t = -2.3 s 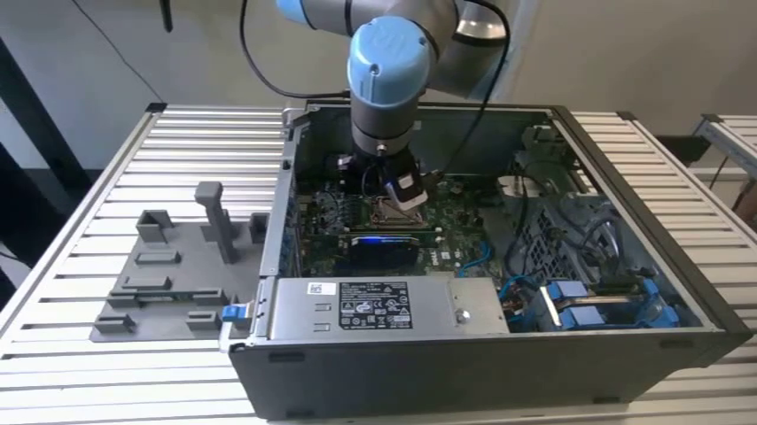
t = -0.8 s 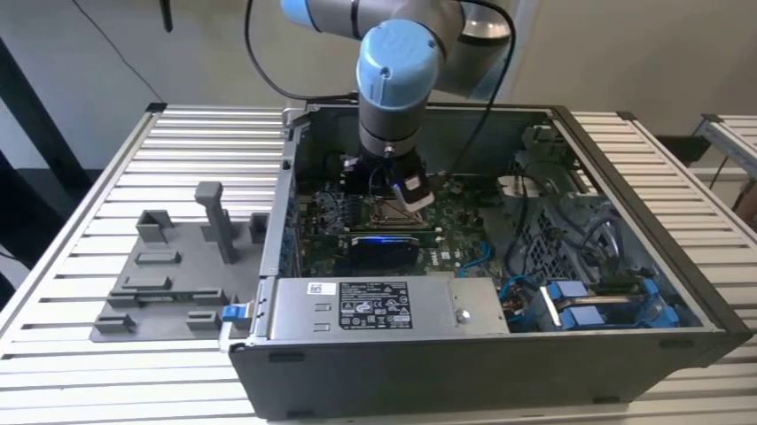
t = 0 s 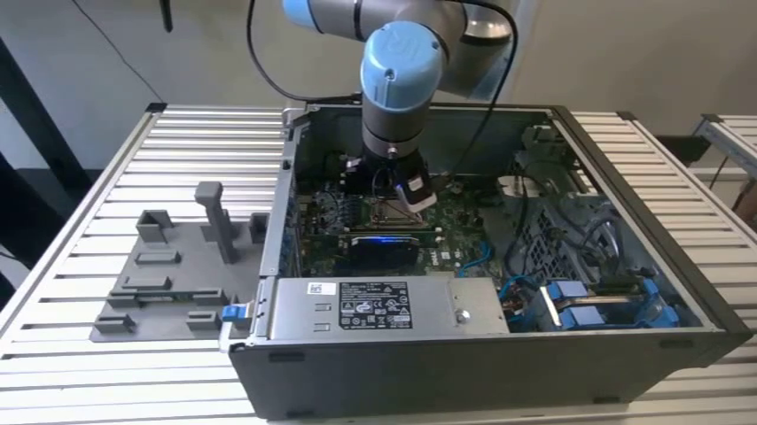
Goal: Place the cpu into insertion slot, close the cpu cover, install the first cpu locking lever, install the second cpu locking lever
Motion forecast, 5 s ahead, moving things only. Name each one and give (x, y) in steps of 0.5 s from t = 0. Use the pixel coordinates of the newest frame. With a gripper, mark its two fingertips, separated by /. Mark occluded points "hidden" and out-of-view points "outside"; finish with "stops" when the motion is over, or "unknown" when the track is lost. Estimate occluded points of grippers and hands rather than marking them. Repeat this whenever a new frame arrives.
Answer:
gripper: (384, 194)/(384, 194) (385, 194)/(385, 194) (387, 195)/(386, 195) (389, 195)/(389, 195) (392, 195)/(392, 195) (395, 195)/(394, 195) stops

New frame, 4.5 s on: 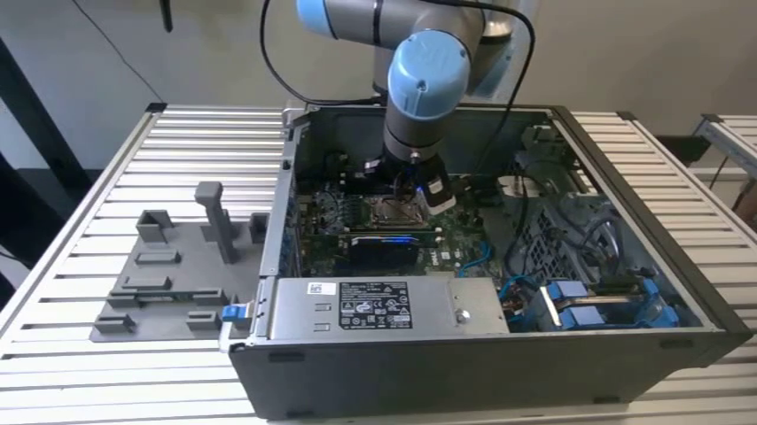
metal CPU locking lever: (390, 196) (390, 194) (389, 192) (389, 190) (386, 188) (383, 186) stops
gripper: (400, 193)/(399, 193) (400, 192)/(399, 192) (398, 188)/(397, 188) (389, 185)/(389, 185) (379, 185)/(379, 185) (377, 186)/(376, 186) stops

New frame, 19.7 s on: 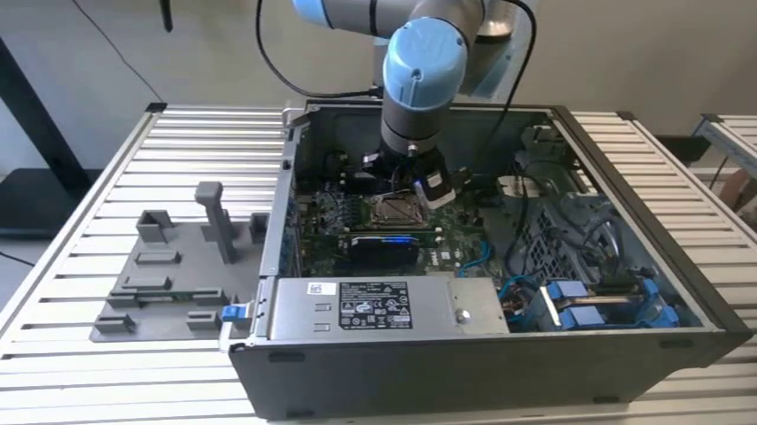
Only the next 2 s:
gripper: (399, 187)/(399, 187) (393, 183)/(392, 183) (381, 183)/(381, 183) (374, 184)/(373, 184) (374, 187)/(373, 187)

